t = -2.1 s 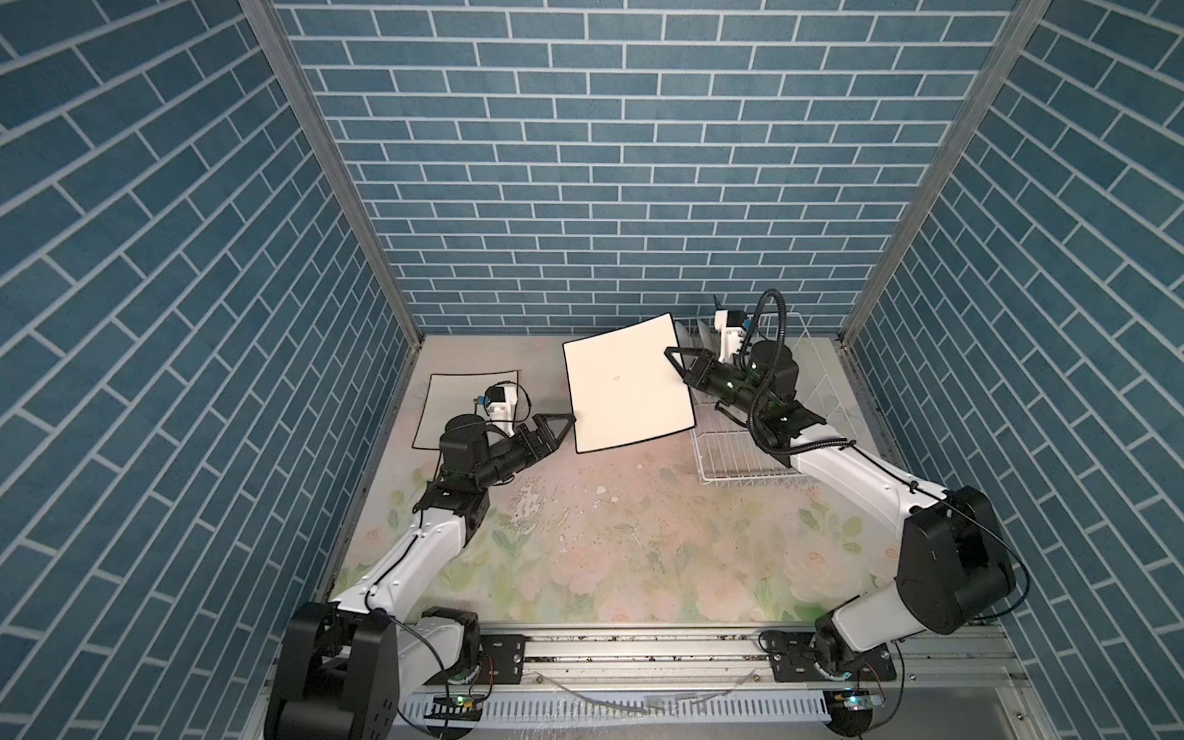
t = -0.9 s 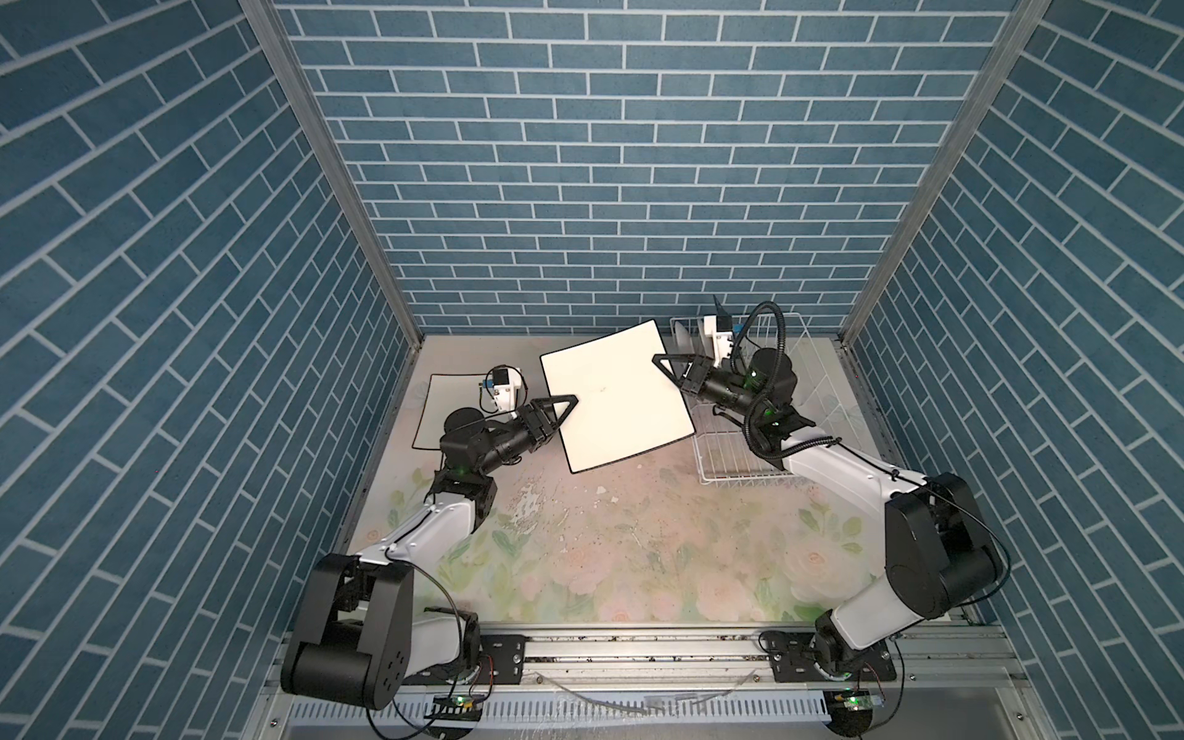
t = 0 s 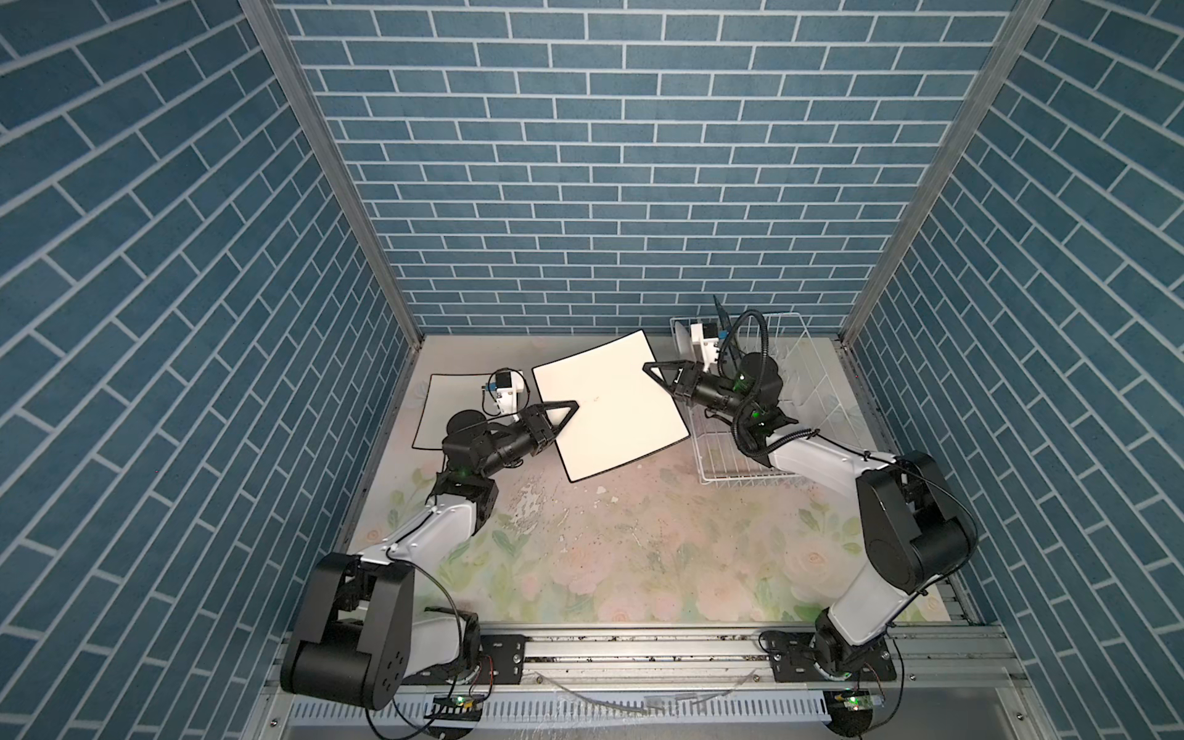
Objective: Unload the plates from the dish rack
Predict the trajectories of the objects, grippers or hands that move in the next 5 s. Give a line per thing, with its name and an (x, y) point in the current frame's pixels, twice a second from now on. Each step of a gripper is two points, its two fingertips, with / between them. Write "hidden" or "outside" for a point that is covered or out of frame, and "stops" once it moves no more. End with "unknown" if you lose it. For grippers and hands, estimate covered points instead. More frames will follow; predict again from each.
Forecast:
white square plate: (609, 405) (609, 403) (593, 399) (574, 398) (539, 407) (504, 416) (470, 426) (455, 431) (453, 424) (455, 416) (457, 414)
robot's left gripper: (575, 409)/(577, 405) (575, 407)/(577, 405) (573, 407)/(574, 404) (540, 403)/(541, 400) (497, 421)/(498, 417) (473, 439)/(475, 435) (452, 450)/(454, 444) (441, 455)/(442, 450) (439, 449)/(439, 444) (441, 439)/(441, 433) (445, 435)/(444, 425)
robot's right gripper: (646, 368)/(646, 369) (645, 367)/(645, 368) (645, 360)/(645, 368) (655, 348)/(656, 360) (676, 347)/(686, 355) (693, 359)/(716, 361) (702, 373)/(730, 372) (704, 380)/(732, 378) (708, 382)/(737, 380) stops

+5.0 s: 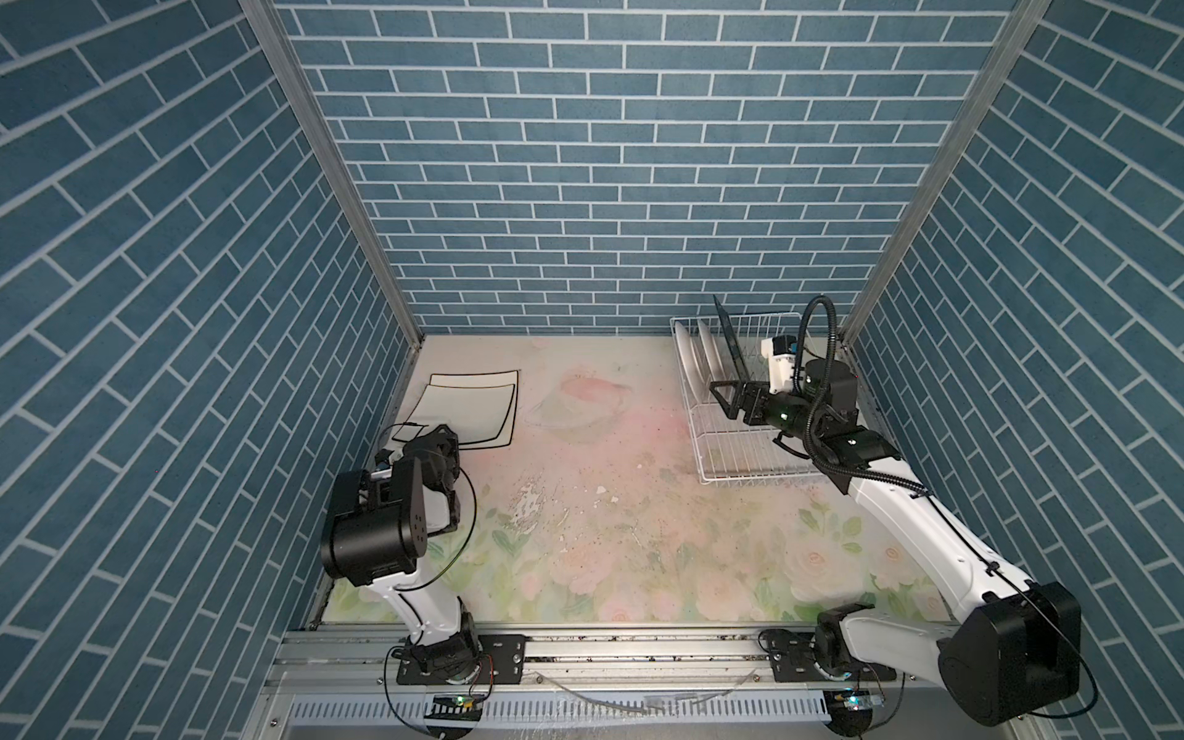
robot's left gripper: (445, 435)/(444, 425) (449, 441)/(446, 414) (444, 450)/(447, 411) (443, 461)/(449, 419) (443, 447)/(452, 406) (448, 450)/(456, 409) (449, 452)/(455, 410) (468, 455)/(475, 414) (487, 451)/(497, 411) stops
robot's right gripper: (712, 384)/(740, 385) (714, 388)/(741, 390) (714, 388)/(742, 390) (716, 387)/(743, 389) (717, 388)/(744, 389) (718, 390)/(746, 391) (721, 390)/(749, 391) (722, 389)/(749, 391) (723, 390)/(751, 391) (725, 391)/(753, 392) (734, 388)/(766, 390)

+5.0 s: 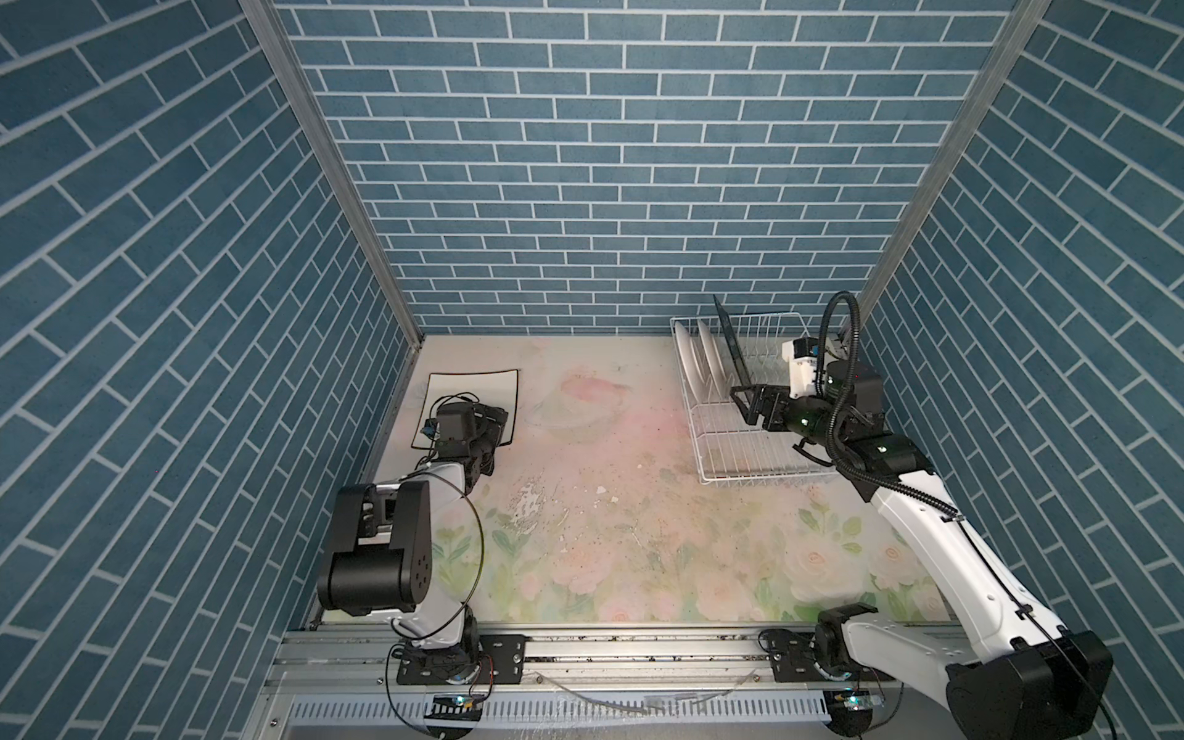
robot's left gripper: (491, 449)/(501, 410) (489, 465)/(500, 426) (491, 473)/(507, 436) (508, 464)/(535, 435) (523, 465)/(552, 439) (531, 462)/(560, 436) (538, 462)/(568, 438) (541, 463)/(572, 439) (547, 462)/(578, 438) stops
robot's right gripper: (732, 389)/(763, 391) (751, 375)/(790, 378) (730, 375)/(769, 371) (725, 371)/(762, 361) (721, 371)/(749, 360) (726, 368)/(747, 360) (732, 363)/(745, 358) (738, 358)/(746, 356) (743, 356)/(748, 355) (744, 360)/(749, 359) (748, 347)/(753, 346)

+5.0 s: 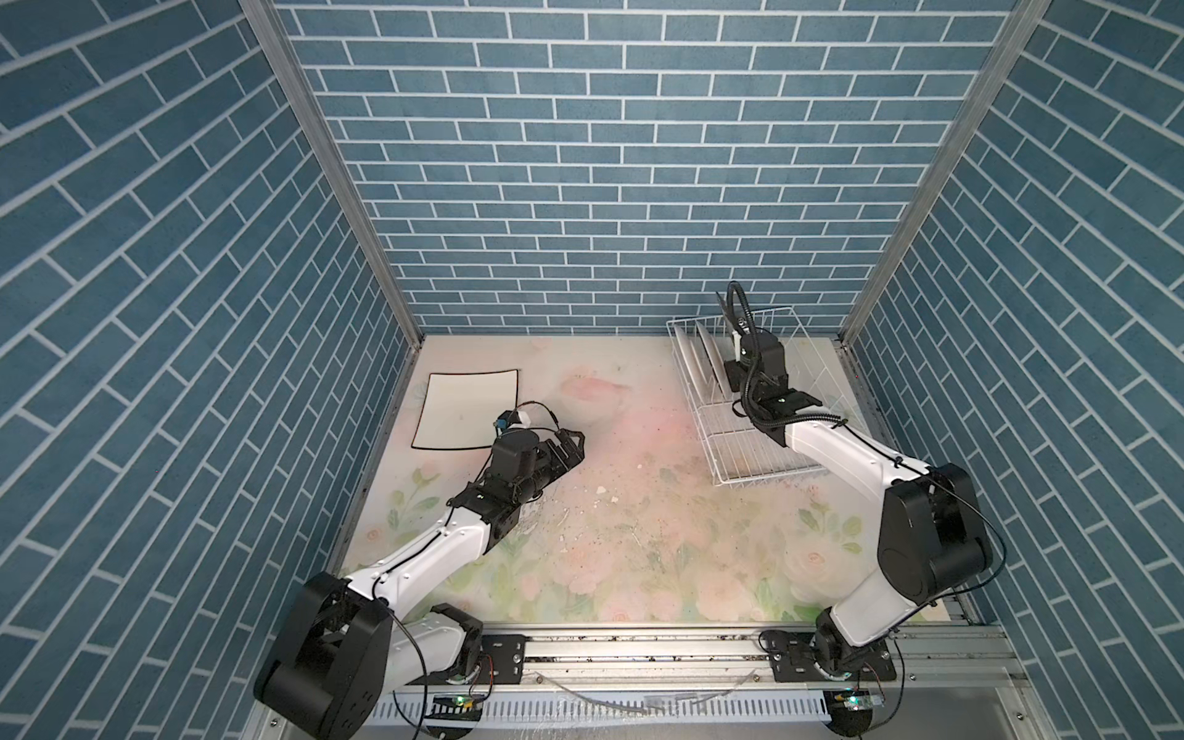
floral square plate: (740, 348) (747, 343) (758, 353) (761, 393) (746, 402) (700, 406) (663, 410) (638, 414) (629, 422) stops
robot's left gripper: (551, 459)/(583, 436) (552, 459)/(584, 437) (557, 456)/(589, 435) (566, 445)/(597, 429) (569, 443)/(601, 428) (571, 440)/(603, 427) (549, 431)/(580, 420) (566, 442)/(593, 432) (564, 437)/(591, 430) (573, 431)/(591, 426) (583, 427)/(590, 425)
robot's right gripper: (748, 346)/(753, 345) (752, 334)/(757, 333) (770, 334)/(775, 333) (770, 378)/(775, 376) (767, 376)/(772, 375) (728, 379)/(732, 378) (686, 385)/(689, 385) (673, 390)/(675, 391) (666, 394)/(667, 395) stops

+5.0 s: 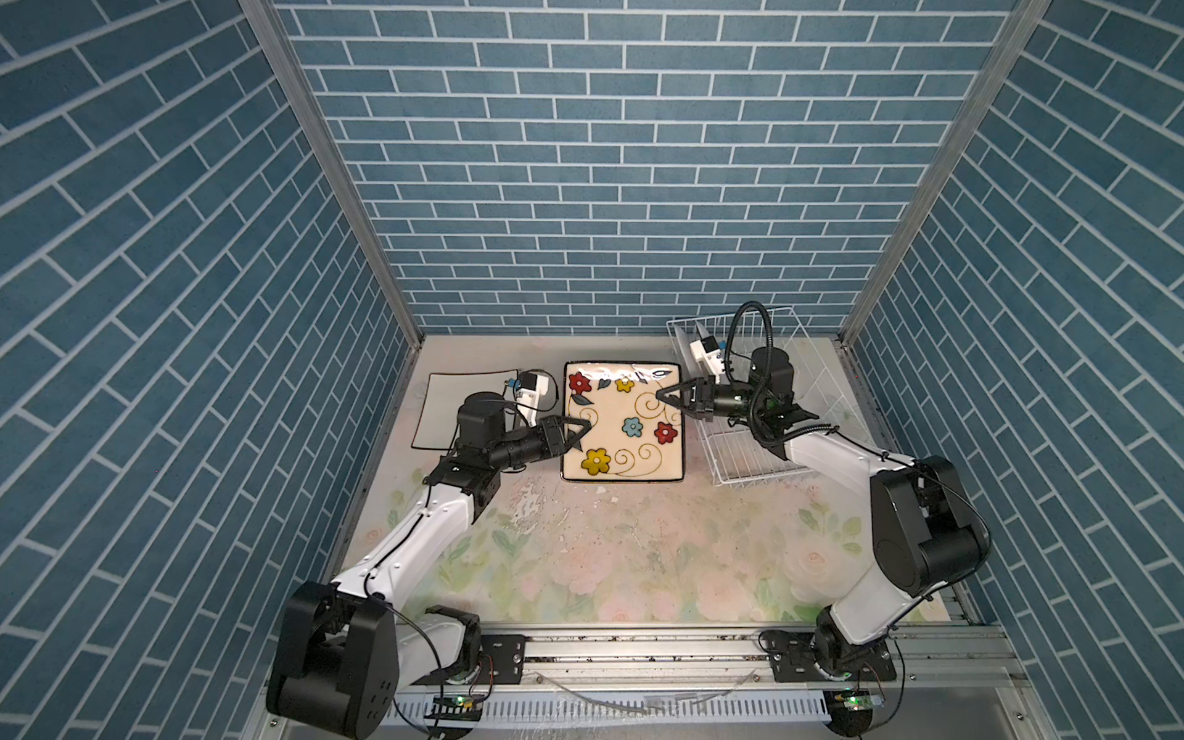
floral square plate: (623, 422) (627, 416) (620, 413) (601, 406) (577, 401) (535, 411) (494, 433) (468, 440) (445, 445) (436, 452) (438, 457)
robot's left gripper: (583, 427)/(590, 425) (590, 424)/(592, 423) (583, 417)/(585, 416) (566, 415)/(567, 413) (551, 411)/(552, 408) (506, 427)/(508, 423) (476, 457)/(477, 452) (457, 464)/(457, 459) (437, 471)/(437, 466) (431, 483)/(431, 478) (435, 484)/(435, 479)
robot's right gripper: (660, 395)/(660, 396) (662, 391)/(662, 392) (663, 388)/(662, 393) (667, 381)/(666, 392) (673, 374)/(672, 389) (681, 380)/(685, 391) (689, 393)/(701, 400) (693, 397)/(707, 404) stops

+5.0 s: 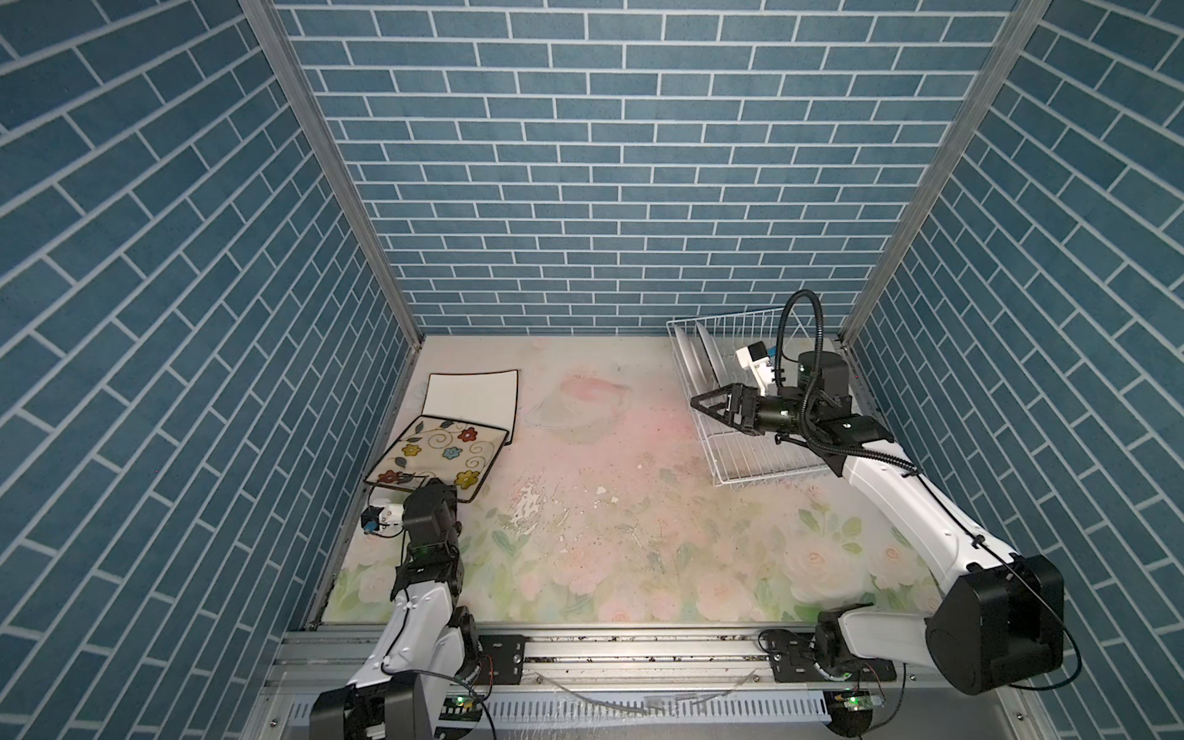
floral square plate: (438, 457) (439, 449) (442, 436) (446, 430) (450, 427) (450, 426) (450, 425) (450, 424) (462, 413) stops
robot's left gripper: (435, 484)/(435, 479) (435, 479)/(435, 474) (437, 460)/(437, 455) (441, 456)/(441, 451) (445, 455)/(444, 450) (445, 454)/(445, 449) (445, 452)/(441, 430) (448, 450)/(443, 421) (466, 441)/(460, 411) stops

